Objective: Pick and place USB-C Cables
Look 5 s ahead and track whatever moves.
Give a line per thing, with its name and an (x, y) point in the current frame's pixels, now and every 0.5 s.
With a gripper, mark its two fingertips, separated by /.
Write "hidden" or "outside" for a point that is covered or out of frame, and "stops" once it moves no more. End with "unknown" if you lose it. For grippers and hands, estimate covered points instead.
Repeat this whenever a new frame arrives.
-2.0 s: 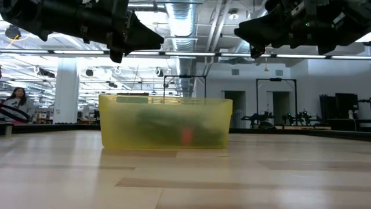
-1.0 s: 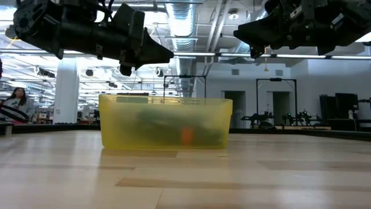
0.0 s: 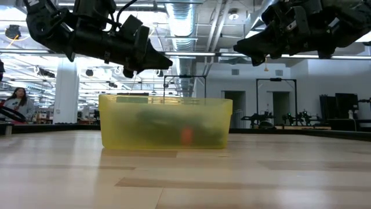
robot's left gripper: (170, 68)/(173, 65) (167, 58)/(170, 55) (167, 60)/(170, 57) (163, 45)/(166, 42) (145, 30)/(147, 27) (153, 41)/(155, 38) (161, 47)/(163, 44) (160, 45)/(163, 43) (160, 45)/(162, 43) (160, 45)/(163, 43) (155, 34)/(157, 31)
robot's right gripper: (238, 43)/(234, 48) (239, 44)/(235, 48) (239, 44)/(235, 48) (240, 32)/(236, 37) (259, 6)/(253, 12) outside/(259, 3) (268, 3)/(261, 9) (270, 6)/(264, 12) (270, 6)/(264, 12) (270, 7)/(264, 13) (276, 1)/(269, 7)

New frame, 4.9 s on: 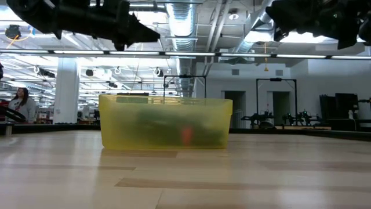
robot's left gripper: (159, 41)/(161, 38) (148, 32)/(149, 29) (143, 37)/(145, 34) (125, 30)/(126, 27) (107, 25)/(107, 21) (100, 34)/(99, 31) (101, 41)/(99, 38) (101, 41)/(99, 38) (101, 42)/(99, 38) (101, 42)/(99, 38) (100, 47)/(100, 46)
robot's right gripper: (273, 3)/(266, 9) outside/(276, 6) outside outside outside outside/(303, 4) (307, 5)/(300, 11) (306, 9)/(299, 15) (304, 16)/(296, 22) (304, 15)/(297, 21) (296, 34)/(291, 38)

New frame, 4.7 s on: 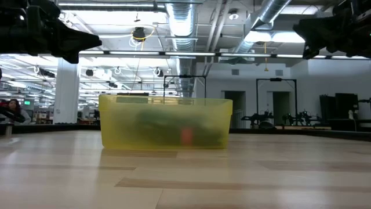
robot's left gripper: (101, 43)/(99, 40) (100, 51)/(100, 51) (100, 51)/(100, 51) (100, 51)/(100, 51) (100, 51)/(100, 51) (100, 51)/(100, 51) (100, 51)/(100, 51) (100, 50)/(100, 50) (101, 51)/(101, 51) (101, 42)/(101, 42) (101, 50)/(101, 50)
robot's right gripper: (301, 22)/(294, 27) (292, 43)/(292, 44) (292, 48)/(292, 48) (294, 51)/(293, 51) stops

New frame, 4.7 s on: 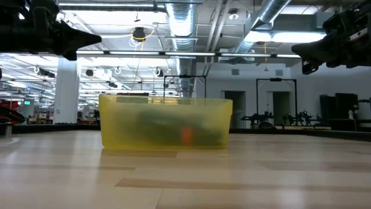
robot's left gripper: (101, 40)/(101, 40) (101, 52)/(101, 52) (101, 52)/(101, 52) (102, 56)/(102, 56) stops

